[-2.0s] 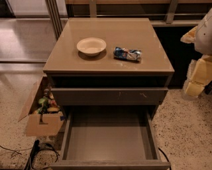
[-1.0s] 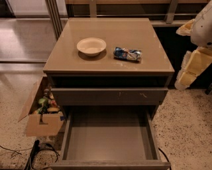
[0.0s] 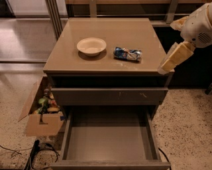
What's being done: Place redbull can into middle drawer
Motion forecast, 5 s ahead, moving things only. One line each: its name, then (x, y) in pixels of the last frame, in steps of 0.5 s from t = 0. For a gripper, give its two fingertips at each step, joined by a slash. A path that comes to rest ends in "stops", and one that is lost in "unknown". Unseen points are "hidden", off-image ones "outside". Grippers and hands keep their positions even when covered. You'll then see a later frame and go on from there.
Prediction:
robot gripper: (161, 72)/(171, 25) (151, 64)/(165, 21) (143, 57)/(158, 21) (137, 58)/(152, 24) (131, 59)/(145, 28) (128, 61)/(141, 31) (125, 63)/(136, 35) (123, 65)/(132, 40) (122, 66)/(130, 44) (123, 61)/(128, 48) (123, 59)/(128, 50)

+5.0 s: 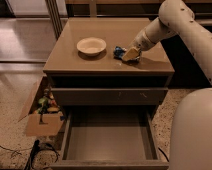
crushed blue and silver Red Bull can: (128, 54) (127, 55) (132, 53) (139, 50) (147, 57) (149, 68) (146, 76) (136, 93) (128, 109) (122, 116) (118, 119)
robot gripper: (123, 59)/(128, 50) (122, 61)/(127, 51) (127, 59)/(132, 48) (134, 56)/(139, 43) (141, 64)/(145, 49) (143, 75)/(148, 60) (139, 83)/(144, 68) (130, 99)/(135, 86) (123, 115)/(127, 102) (117, 122)/(121, 109) (113, 124)/(117, 112)

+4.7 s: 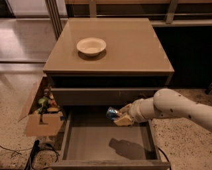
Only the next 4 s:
crushed blue and silver Red Bull can: (120, 117) (116, 120) (112, 124) (112, 126) (111, 128) stops
robot gripper: (115, 123)/(119, 111) (111, 125)/(116, 113) (108, 128)/(112, 118) (107, 130)/(111, 120) (107, 132)/(111, 123) (107, 133)/(111, 124) (107, 133)/(111, 124) (107, 134)/(113, 122) (107, 136)/(116, 118)

